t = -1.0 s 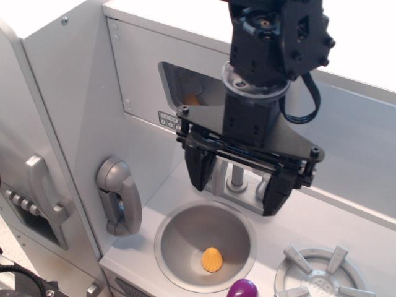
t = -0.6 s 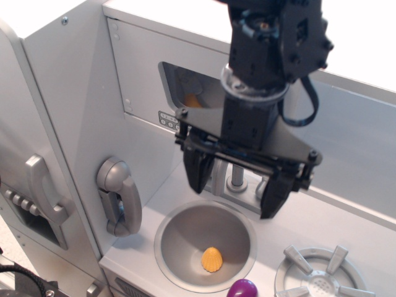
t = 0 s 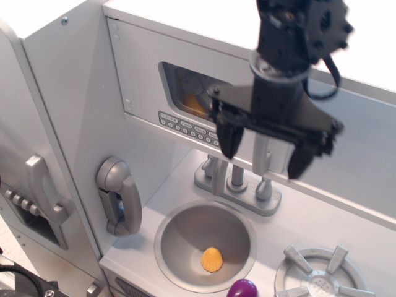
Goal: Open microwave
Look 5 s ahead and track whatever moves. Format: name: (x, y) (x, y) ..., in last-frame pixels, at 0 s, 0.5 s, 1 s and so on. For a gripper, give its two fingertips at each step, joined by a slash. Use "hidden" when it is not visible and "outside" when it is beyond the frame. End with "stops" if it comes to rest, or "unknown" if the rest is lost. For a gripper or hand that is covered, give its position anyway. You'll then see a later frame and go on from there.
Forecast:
gray microwave door: (199, 97) (199, 97) (199, 97) (195, 104) (192, 109) (189, 113) (189, 113) (187, 114) (181, 119) (129, 139) (103, 146)
black robot gripper: (229, 158)/(293, 178) (230, 131)/(283, 144) (248, 135)/(278, 145) (236, 143)/(260, 151) (224, 161)/(256, 174) (213, 191)/(273, 220) (271, 186)/(340, 217) (302, 150)/(367, 174) (240, 121)/(298, 140) (157, 140)/(208, 165) (126, 144)/(179, 171)

